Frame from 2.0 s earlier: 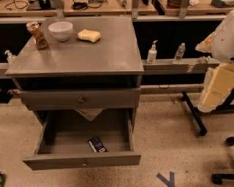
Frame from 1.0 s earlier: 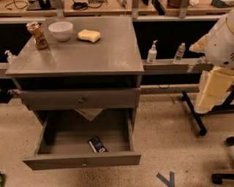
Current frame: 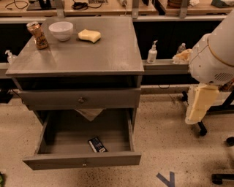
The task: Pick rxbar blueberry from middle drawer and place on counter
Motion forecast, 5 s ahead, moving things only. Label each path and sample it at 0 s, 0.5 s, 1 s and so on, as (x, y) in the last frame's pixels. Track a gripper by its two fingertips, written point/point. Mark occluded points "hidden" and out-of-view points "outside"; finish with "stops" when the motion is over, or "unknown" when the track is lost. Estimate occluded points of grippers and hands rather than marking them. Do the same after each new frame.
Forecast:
robot gripper: (173, 59)/(190, 122) (147, 74)/(178, 127) (127, 99)/(164, 139) (110, 118)/(152, 147) (92, 126)/(137, 140) (82, 131)/(128, 140) (81, 133)/(127, 140) (74, 128)/(117, 132) (72, 129)/(113, 131) (70, 129)/(108, 130) (72, 134)/(107, 133)

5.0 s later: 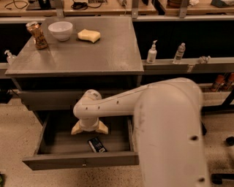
dark blue rxbar blueberry bar: (98, 146) (98, 146) (97, 146) (97, 146) (97, 146) (93, 146) (90, 146) (93, 142) (95, 136) (97, 131) (100, 120)
robot gripper: (72, 134)/(107, 133) (76, 140)/(109, 139) (78, 143)/(108, 142) (79, 146)/(106, 145) (80, 148)/(104, 147) (82, 147)/(100, 146) (84, 147)/(97, 146) (87, 142)/(100, 142) (88, 137)/(101, 137) (90, 131)/(102, 132) (94, 122)/(107, 123)

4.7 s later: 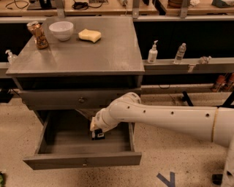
dark blue rxbar blueberry bar: (97, 129) (102, 116) (107, 101) (107, 97) (105, 82) (102, 65) (105, 53) (108, 45) (109, 51) (109, 56) (105, 56)
robot gripper: (91, 130)/(103, 130) (95, 118)/(108, 119) (101, 103)/(114, 105) (100, 98)/(114, 100) (98, 84)/(112, 87) (95, 67)/(110, 70) (97, 53)/(112, 58) (100, 44)/(115, 50) (102, 49)/(117, 55) (101, 54)/(116, 60) (98, 53)/(112, 59)

